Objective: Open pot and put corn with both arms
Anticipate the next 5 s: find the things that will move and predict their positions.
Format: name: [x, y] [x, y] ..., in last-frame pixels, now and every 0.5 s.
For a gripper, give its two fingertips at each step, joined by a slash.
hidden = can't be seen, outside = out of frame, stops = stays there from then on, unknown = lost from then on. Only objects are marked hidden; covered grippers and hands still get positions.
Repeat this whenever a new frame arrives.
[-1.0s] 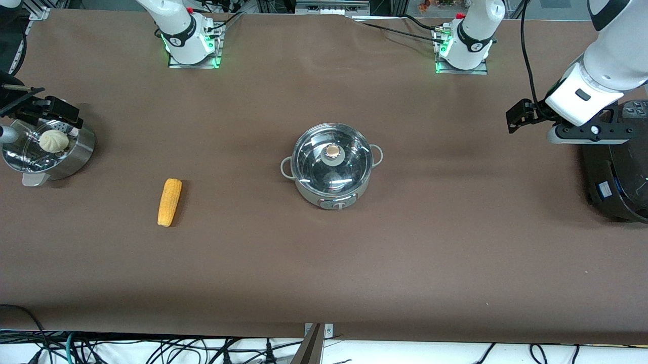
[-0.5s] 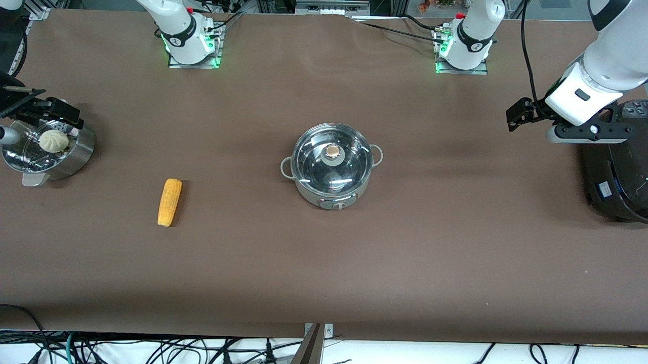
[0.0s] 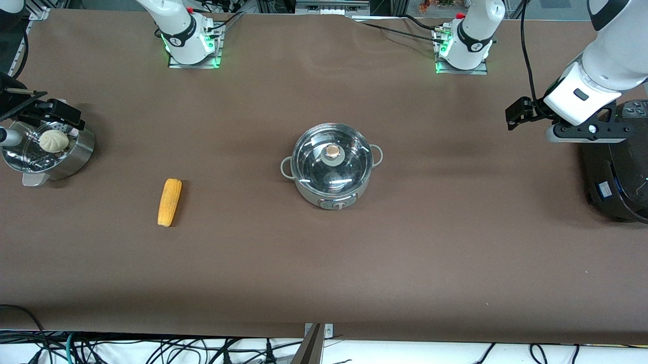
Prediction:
yellow corn cob: [169, 202] [169, 202] [169, 202] [169, 202] [169, 202] [169, 202] [169, 202] [169, 202] [187, 198] [243, 186] [299, 174]
glass pot lid with knob: [332, 159] [332, 159] [332, 159] [332, 159] [332, 159] [332, 159] [332, 159] [332, 159] [346, 162] [391, 173] [436, 184]
robot's left gripper: [510, 126]/[551, 127] [506, 125]/[547, 126] [504, 125]/[545, 127] [492, 128]/[532, 130] [425, 120]/[464, 126] [316, 148]/[349, 151] [314, 154]/[344, 156] [320, 151]/[344, 154] [325, 152]/[341, 154] [427, 137]/[448, 136] [476, 182]/[493, 185]
robot's right gripper: [40, 123]/[81, 126] [40, 123]/[81, 126] [40, 123]/[81, 126] [40, 123]/[80, 126] [54, 138]/[92, 140] [139, 202]/[166, 204] [154, 210]/[179, 211] [159, 203]/[183, 204] [166, 201]/[178, 201] [160, 186]/[170, 185] [312, 141]/[323, 140]

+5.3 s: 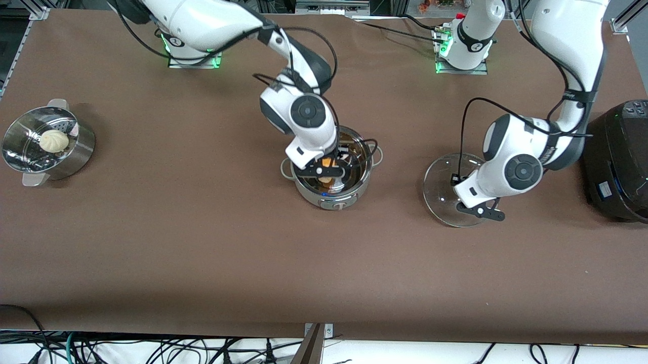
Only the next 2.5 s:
robot's left gripper: [457, 185]/[472, 189] [461, 176]/[490, 183] [504, 137]/[544, 140] [508, 128]/[549, 129] stops
robot's right gripper: [324, 158]/[334, 159] [320, 167]/[334, 168] [302, 133]/[335, 134] [79, 170]/[120, 172] [49, 169]/[93, 167] [30, 112]/[75, 114]

